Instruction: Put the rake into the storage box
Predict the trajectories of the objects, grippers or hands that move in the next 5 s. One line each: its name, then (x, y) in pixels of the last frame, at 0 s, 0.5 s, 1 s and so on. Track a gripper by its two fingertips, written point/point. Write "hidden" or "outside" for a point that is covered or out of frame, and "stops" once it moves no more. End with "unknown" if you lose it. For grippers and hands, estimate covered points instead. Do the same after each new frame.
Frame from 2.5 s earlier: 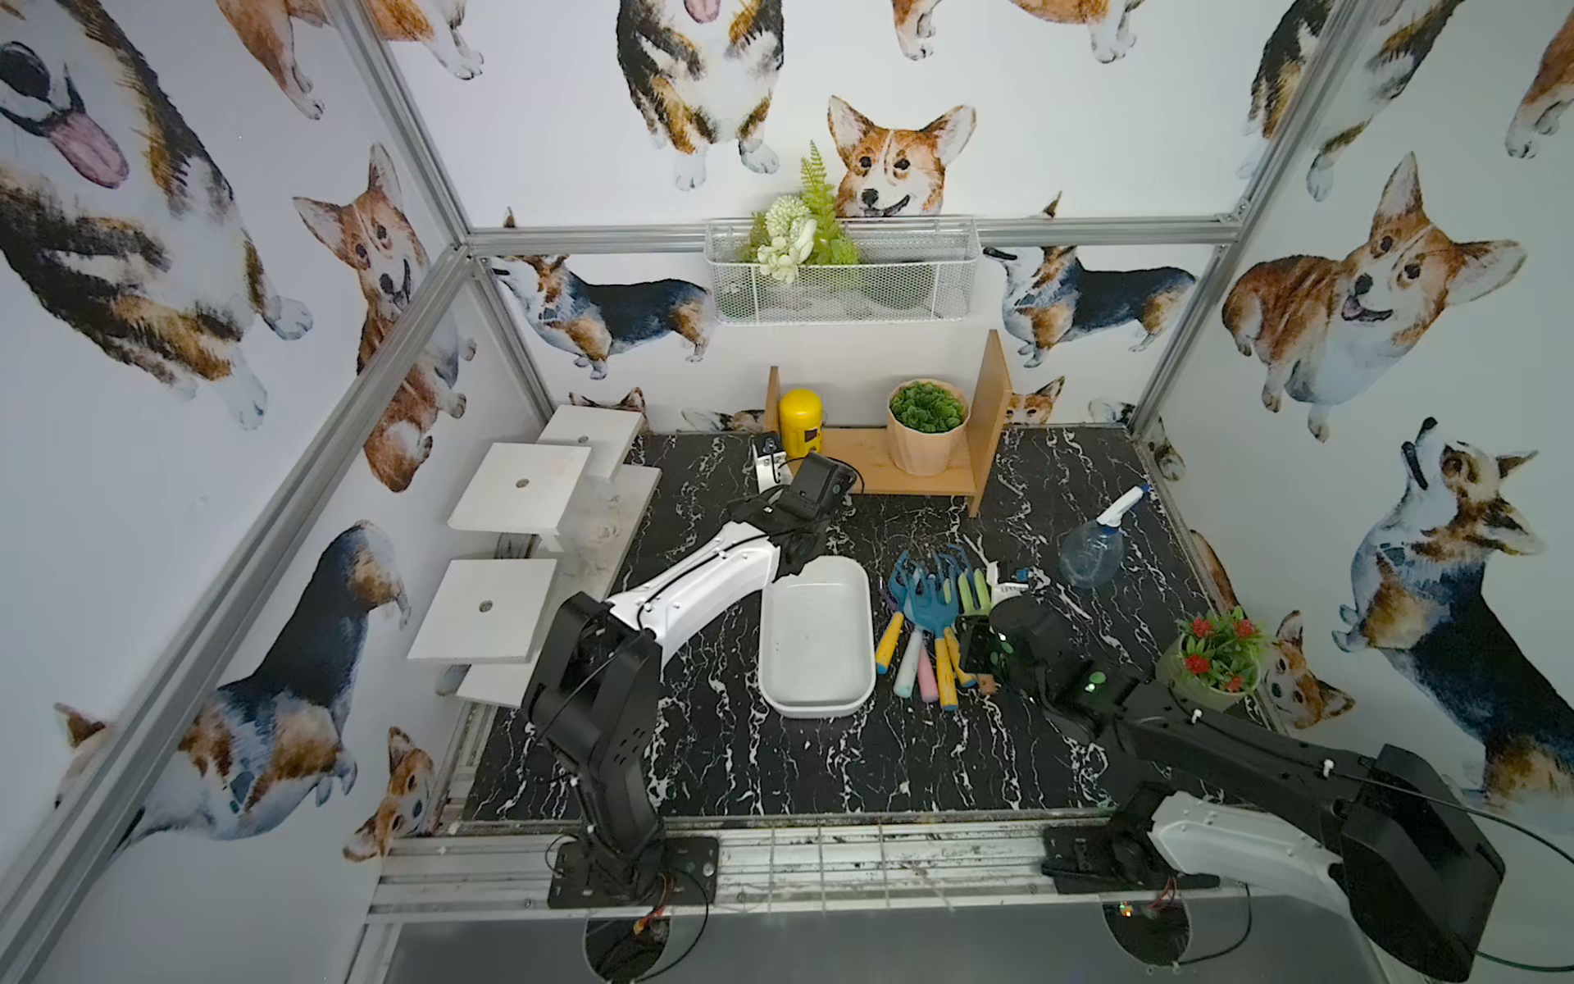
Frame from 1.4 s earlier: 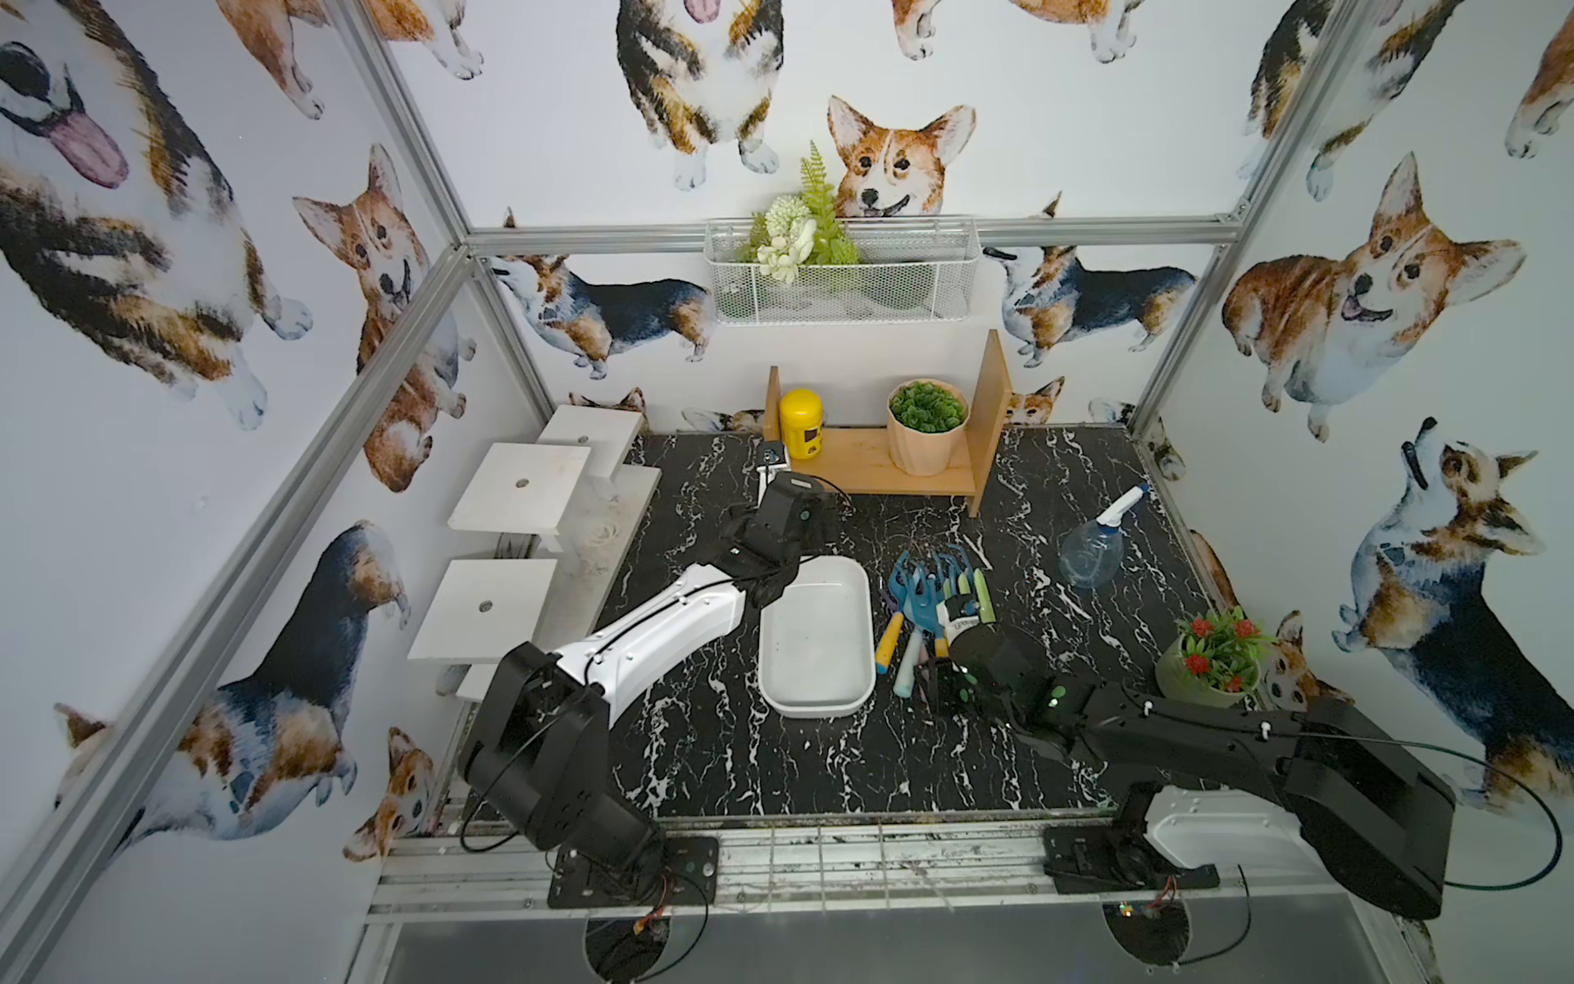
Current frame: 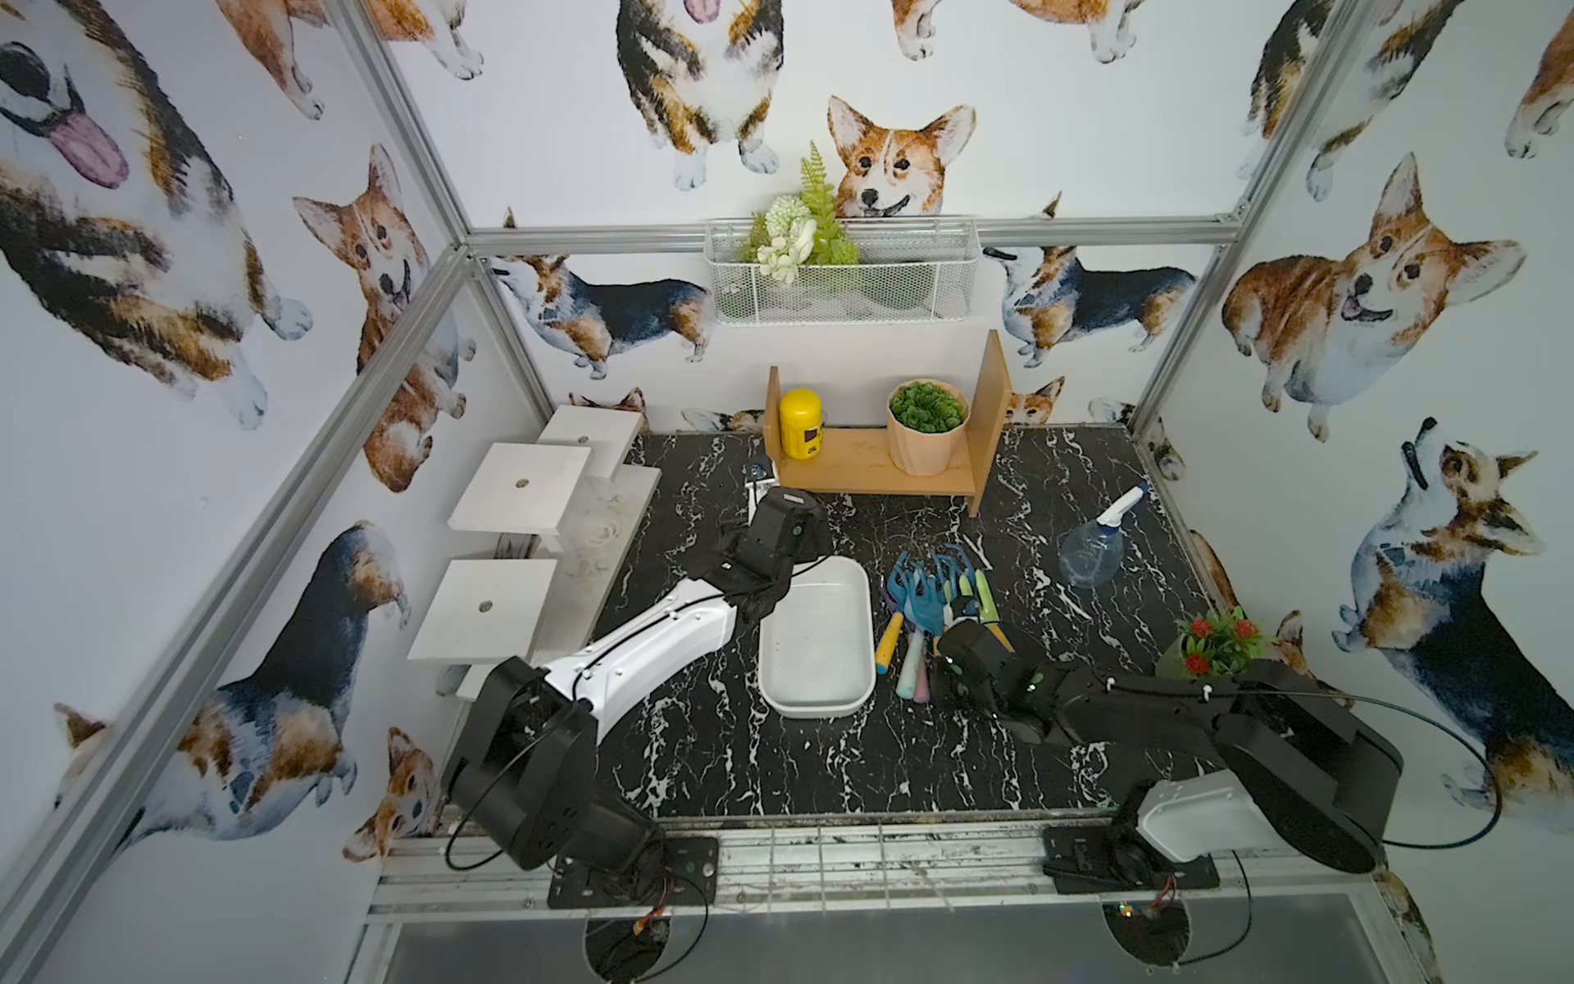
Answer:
blue hand fork with yellow handle: (935, 632) (940, 600) (932, 573) (910, 565) (882, 575) (842, 610) (840, 633) (827, 641) stops
robot's left gripper: (755, 529)/(813, 516) (781, 517)/(839, 509) (871, 536)/(914, 544) (898, 553)/(922, 559) (895, 553)/(899, 554) (845, 597)/(850, 598) (834, 609)/(870, 609) (795, 575)/(837, 568) (787, 584)/(831, 575) (785, 583)/(829, 573) (802, 563)/(849, 555)
robot's right gripper: (928, 673)/(945, 672) (936, 648)/(949, 648) (923, 624)/(935, 623) (899, 609)/(910, 607) (890, 601)/(922, 595) (924, 596)/(955, 596) (931, 612)/(962, 613) (935, 619)/(964, 623) (930, 634)/(959, 638) (932, 643)/(962, 641) (942, 644)/(954, 645)

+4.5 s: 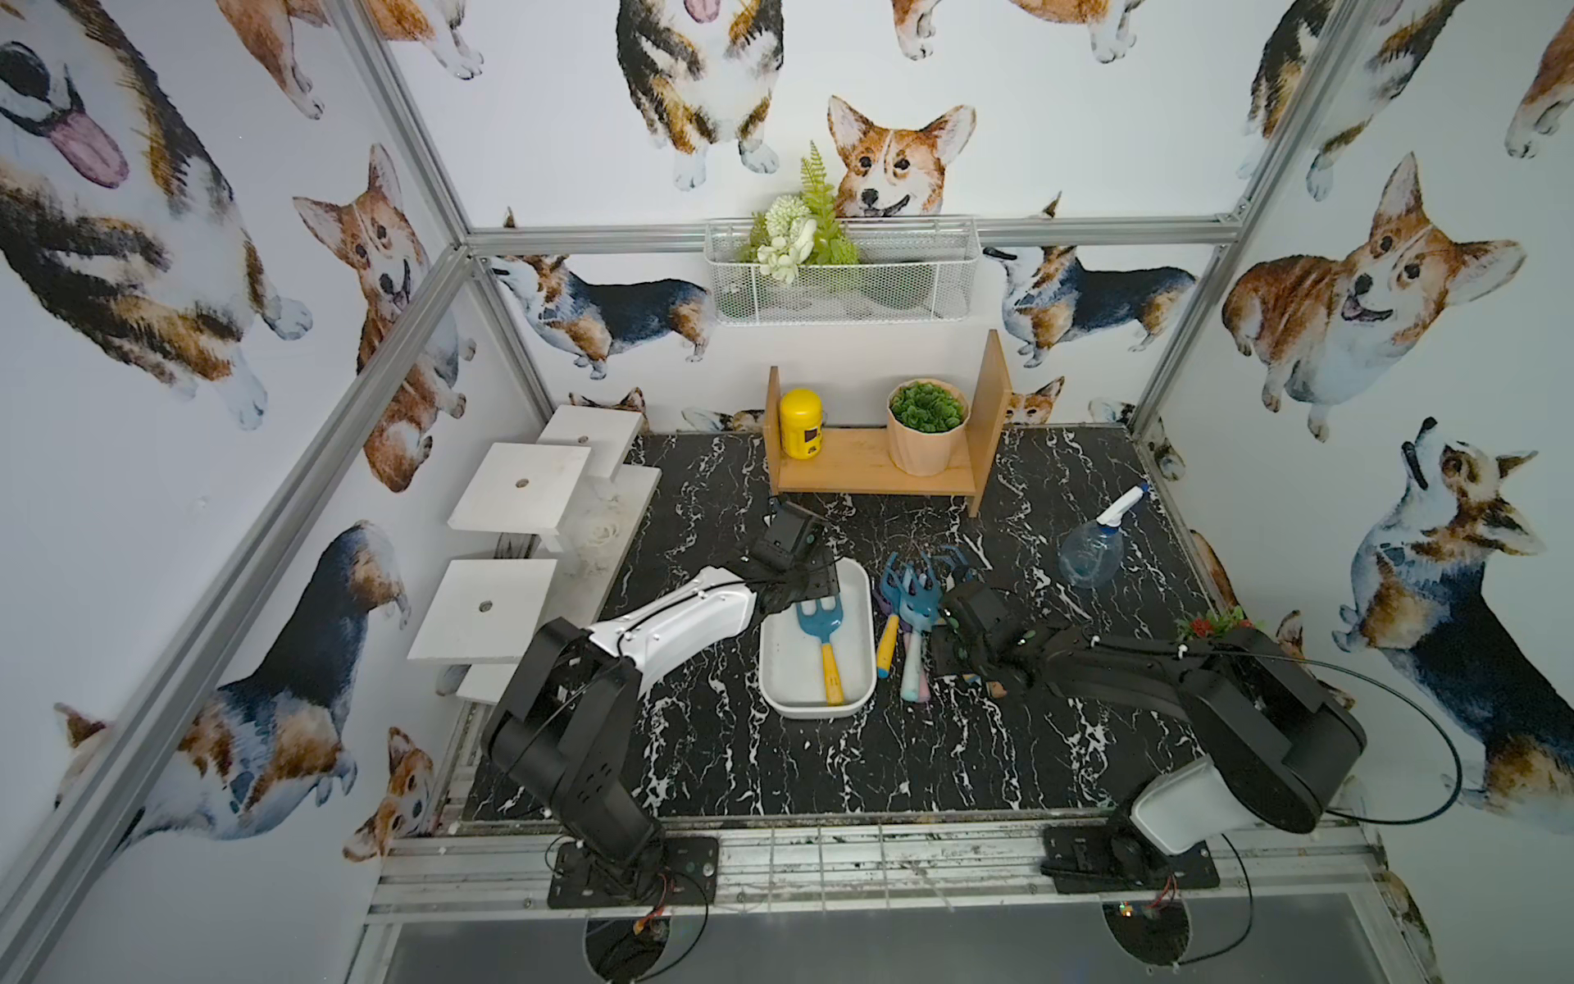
blue rake with yellow handle: (942, 613) (937, 613) (920, 590) (899, 580) (855, 588) (814, 625) (813, 641) stops
light blue hand fork: (915, 637) (925, 632) (925, 632) (925, 632) (925, 632) (925, 632) (925, 632) (925, 632) (925, 632) (937, 625) (908, 585)
robot's left gripper: (785, 583)/(829, 573) (802, 563)/(849, 555) (867, 551)/(911, 554) (887, 557)/(907, 558) (859, 552)/(864, 552) (829, 592)/(834, 592) (809, 609)/(851, 607) (773, 589)/(820, 582) (774, 596)/(821, 588) (803, 582)/(852, 576) (870, 566)/(905, 572)
robot's right gripper: (932, 643)/(962, 641) (942, 644)/(954, 645) (916, 627)/(926, 627) (888, 614)/(898, 613) (888, 606)/(910, 605) (900, 602)/(924, 601) (910, 609)/(935, 609) (909, 626)/(935, 629) (905, 643)/(926, 647) (927, 640)/(937, 642) (898, 607)/(904, 607)

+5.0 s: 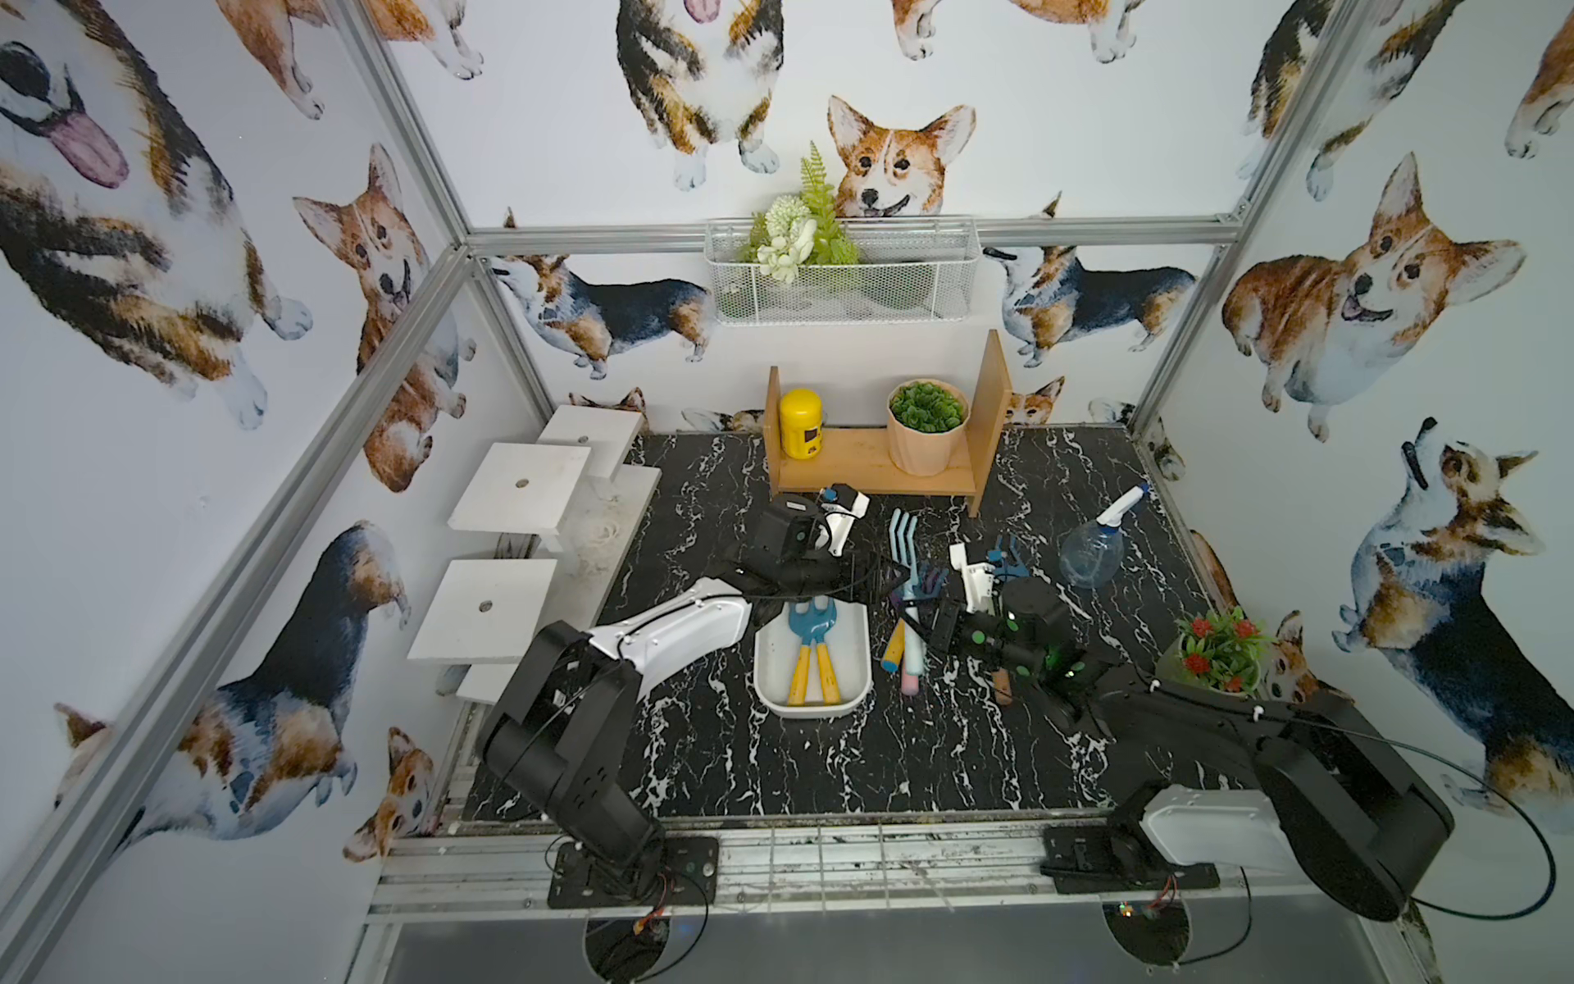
light blue hand fork: (908, 585) (878, 585) (847, 581) (807, 627) (827, 644) (831, 647) (831, 647) (830, 647) (822, 647) (804, 647) (804, 647)
robot's left gripper: (870, 566)/(905, 572) (891, 571)/(904, 573) (867, 564)/(870, 564) (815, 606)/(819, 606) (805, 608)/(860, 625) (803, 569)/(862, 577) (800, 565)/(858, 564) (793, 568)/(852, 566) (791, 569)/(850, 566) (785, 566)/(844, 561) (837, 562)/(891, 565)
robot's right gripper: (899, 607)/(904, 607) (871, 602)/(876, 603) (876, 586)/(889, 586) (892, 583)/(907, 586) (898, 585)/(914, 588) (916, 584)/(935, 590) (895, 614)/(911, 619) (890, 636)/(907, 639) (877, 645)/(896, 646) (891, 645)/(903, 645) (897, 622)/(907, 624)

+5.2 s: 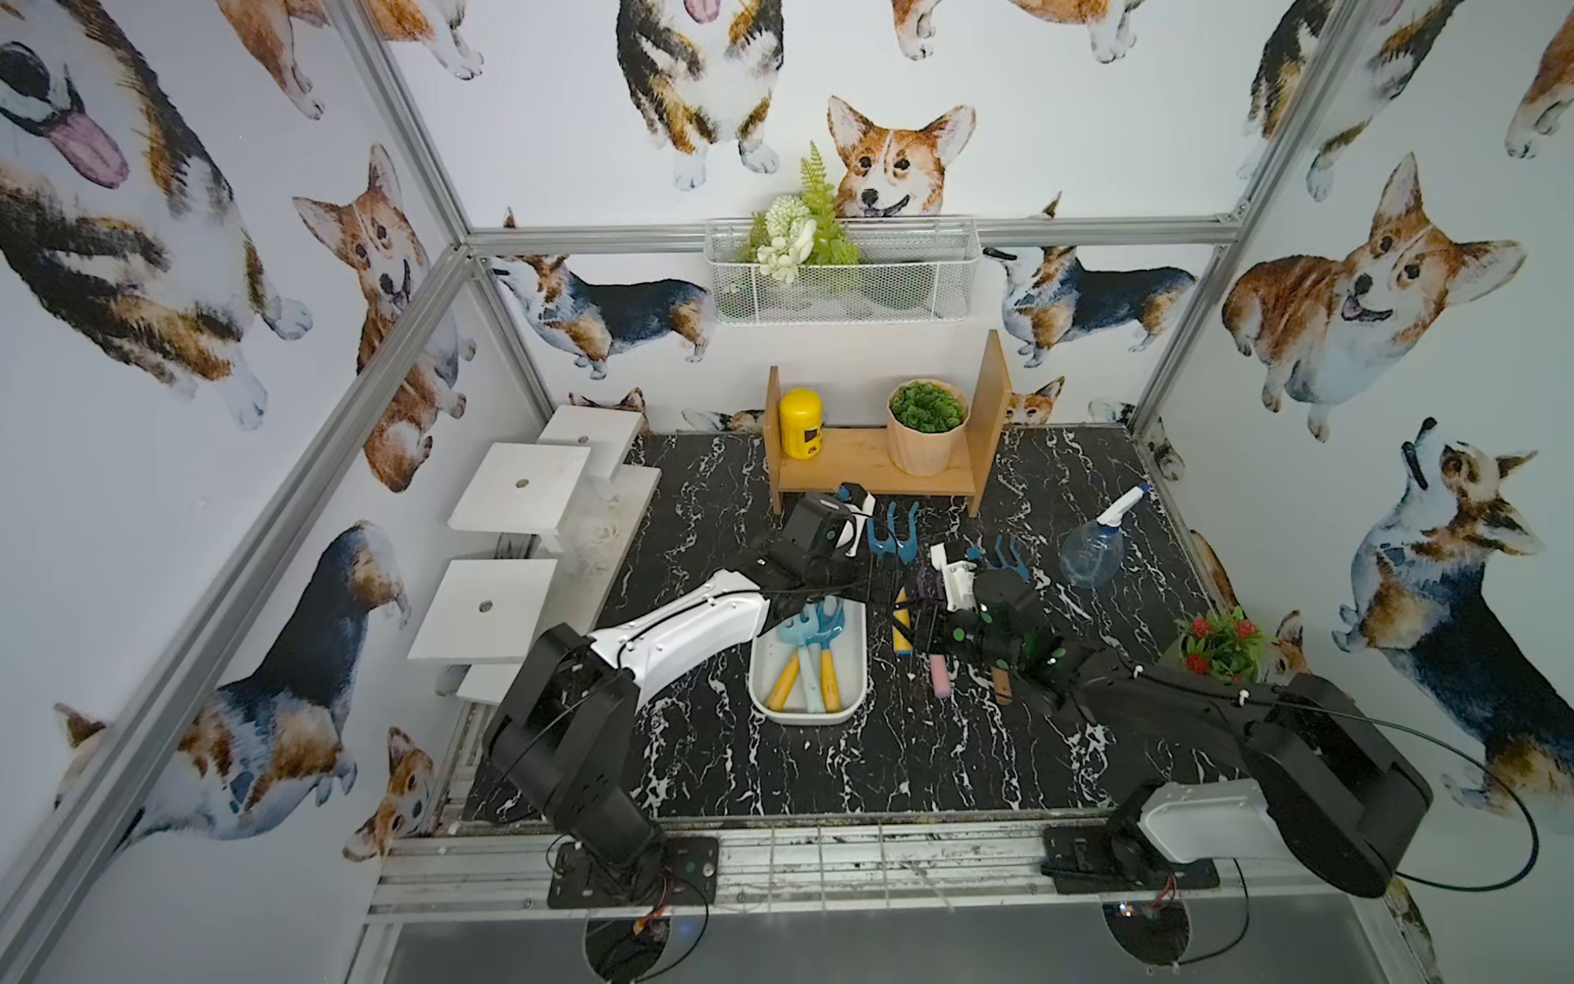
blue rake with yellow handle: (898, 576) (875, 573) (842, 599) (826, 631) stops
purple rake with pink handle: (932, 630) (932, 630) (932, 630) (932, 630) (932, 630) (931, 630) (925, 621) (914, 603) (900, 593) (863, 597) (822, 625)
robot's left gripper: (855, 564)/(905, 572) (903, 567)/(908, 567) (840, 600)/(848, 601) (835, 633)/(844, 632) (793, 599)/(838, 592) (793, 585)/(838, 574) (817, 578)/(866, 567) (864, 569)/(904, 561) (879, 571)/(907, 565) (876, 570)/(880, 570) (821, 611)/(825, 610)
robot's right gripper: (887, 610)/(895, 611) (878, 606)/(887, 607) (879, 608)/(899, 610) (885, 612)/(907, 614) (894, 614)/(920, 617) (913, 642)/(942, 647) (921, 648)/(929, 649) (908, 618)/(916, 619) (892, 599)/(900, 601) (875, 603)/(894, 605) (878, 600)/(900, 604)

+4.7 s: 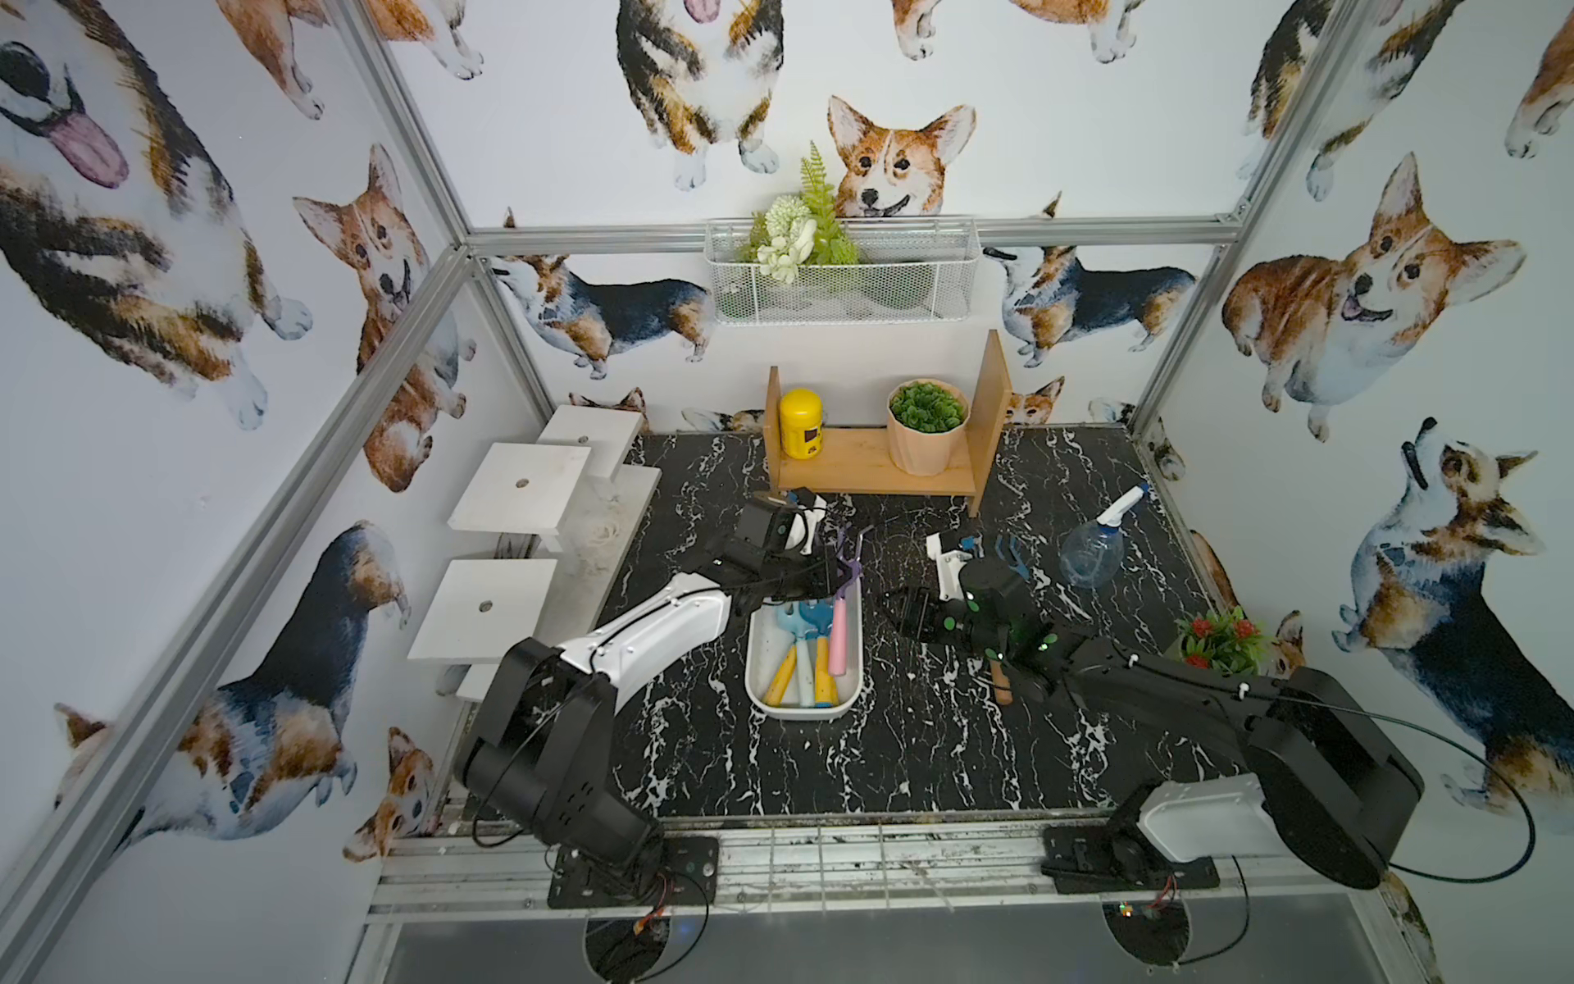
purple rake with pink handle: (841, 603) (809, 640) (793, 640) stops
green fork with wooden handle: (991, 645) (991, 645) (991, 645) (992, 645) (989, 645) (973, 639) (962, 637) (954, 637) (937, 630) (919, 615) (896, 603)
robot's left gripper: (845, 576)/(849, 575) (815, 618)/(819, 617) (765, 605)/(813, 596) (745, 599)/(795, 585) (754, 597)/(804, 584) (760, 593)/(810, 578) (764, 592)/(816, 577) (768, 593)/(819, 578) (799, 572)/(850, 558) (856, 576)/(897, 571) (875, 571)/(890, 569)
robot's right gripper: (878, 599)/(900, 602) (879, 600)/(901, 604) (881, 602)/(904, 605) (955, 604)/(985, 618) (985, 645)/(1017, 661) (951, 639)/(980, 644) (940, 652)/(976, 657) (947, 652)/(967, 653) (944, 647)/(956, 649) (912, 617)/(921, 620) (877, 603)/(886, 604)

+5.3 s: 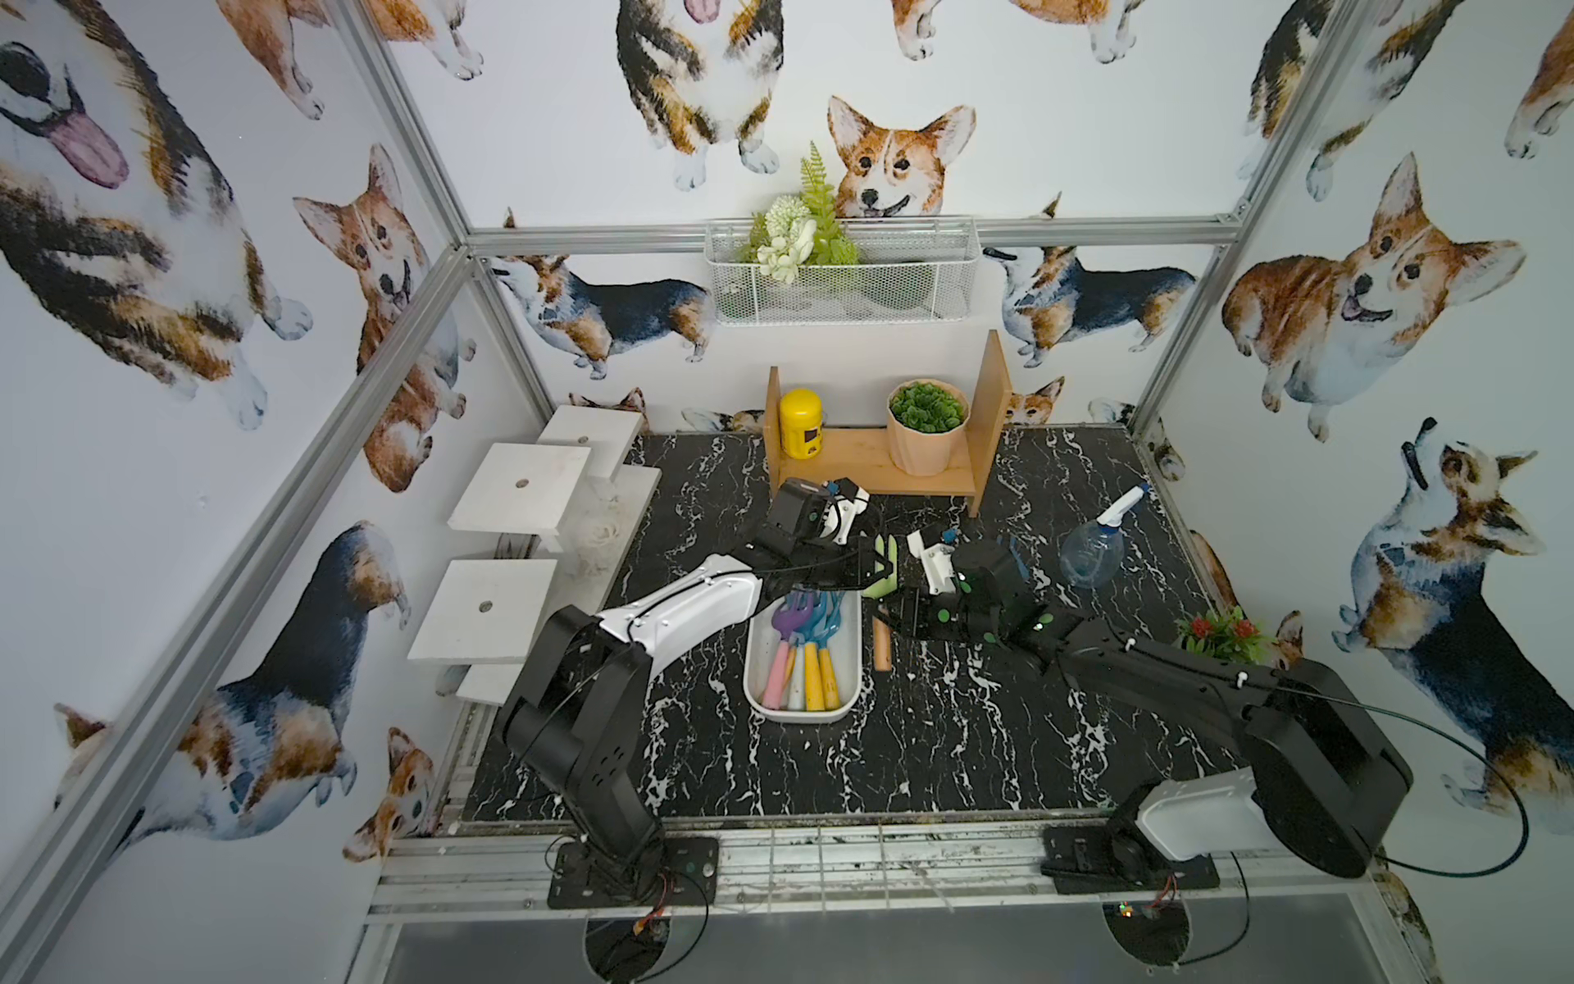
green fork with wooden handle: (883, 600) (836, 632) stops
blue rake with yellow handle: (1018, 588) (1018, 588) (1018, 588) (1018, 589) (1019, 593) (1019, 593) (973, 602) (907, 588) (875, 571) (844, 596) (807, 627)
robot's left gripper: (884, 569)/(886, 568) (847, 597)/(850, 597) (839, 612)/(842, 612) (798, 596)/(840, 588) (791, 579)/(836, 569) (791, 584)/(836, 575) (803, 579)/(851, 570) (848, 572)/(889, 567) (865, 575)/(889, 572) (855, 582)/(863, 581) (819, 624)/(828, 622)
robot's right gripper: (874, 604)/(883, 605) (884, 602)/(906, 605) (893, 603)/(916, 605) (935, 591)/(967, 600) (1011, 598)/(1048, 618) (1015, 624)/(1049, 638) (974, 643)/(986, 647) (901, 627)/(911, 629) (868, 606)/(878, 607) stops

